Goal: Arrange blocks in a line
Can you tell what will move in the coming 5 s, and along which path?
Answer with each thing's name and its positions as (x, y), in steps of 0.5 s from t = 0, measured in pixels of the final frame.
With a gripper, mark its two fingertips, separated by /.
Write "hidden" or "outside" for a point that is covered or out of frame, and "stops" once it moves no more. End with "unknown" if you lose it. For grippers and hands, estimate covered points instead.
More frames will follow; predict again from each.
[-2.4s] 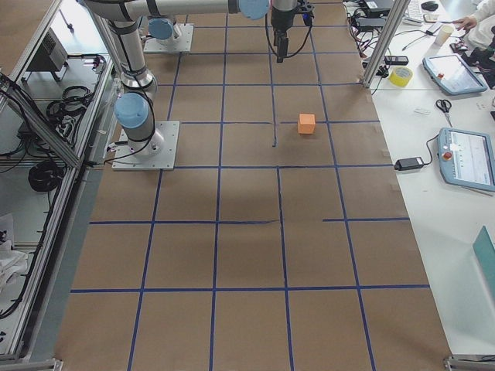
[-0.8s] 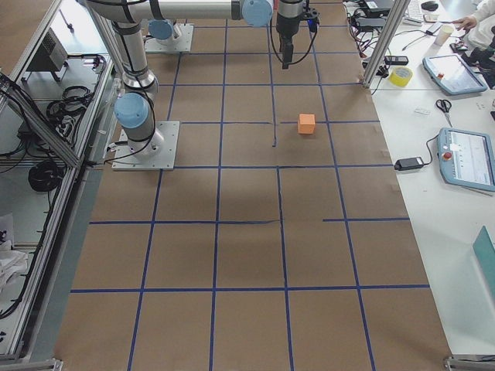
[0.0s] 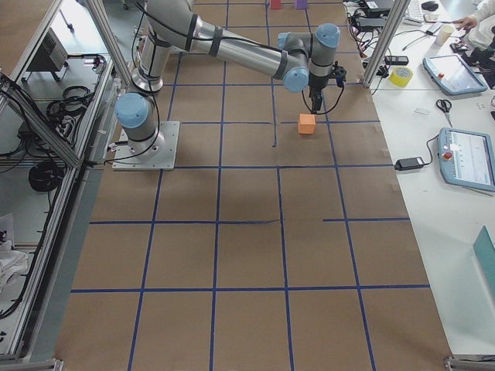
orange block: (306, 124) (306, 124) (307, 114) (309, 103) (310, 91) (301, 82) (292, 74) stops
robot's left gripper: outside outside outside outside outside outside outside outside outside outside outside/(283, 8)
robot's right gripper: (311, 98)/(313, 113) (310, 110)/(312, 125) (309, 116)/(310, 130) (308, 118)/(309, 127) (313, 91)/(314, 100) (299, 72)/(300, 80) (294, 71)/(294, 78) (293, 73)/(294, 81) (295, 65)/(297, 78) (304, 58)/(304, 72) (297, 48)/(298, 63)

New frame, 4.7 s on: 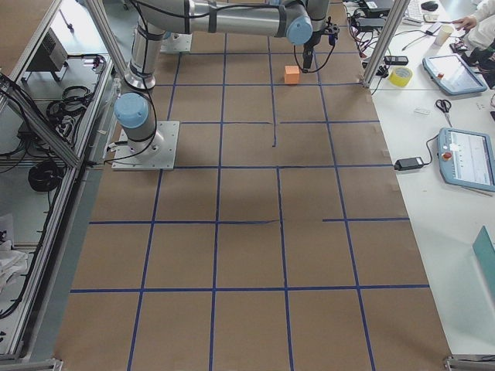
robot's left gripper: outside (285, 13)/(287, 22) (291, 42)/(293, 53) (297, 59)/(298, 70) (295, 66)/(296, 77) (292, 69)/(293, 78) (293, 62)/(293, 68) (295, 27)/(297, 33) outside/(292, 2) outside outside
robot's right gripper: (305, 57)/(305, 72) (287, 43)/(289, 58) (279, 41)/(281, 56) (274, 43)/(276, 59) (272, 42)/(274, 58) (272, 43)/(275, 58) (271, 45)/(274, 59) (271, 45)/(274, 59) (271, 46)/(273, 61) (271, 41)/(274, 56) (272, 40)/(276, 55)

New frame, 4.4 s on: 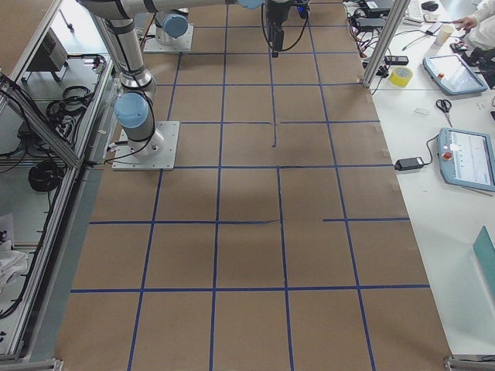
robot's left gripper: outside outside outside outside/(290, 2) outside/(290, 3) outside/(289, 3) outside/(289, 4) (288, 1)/(288, 6) outside outside outside

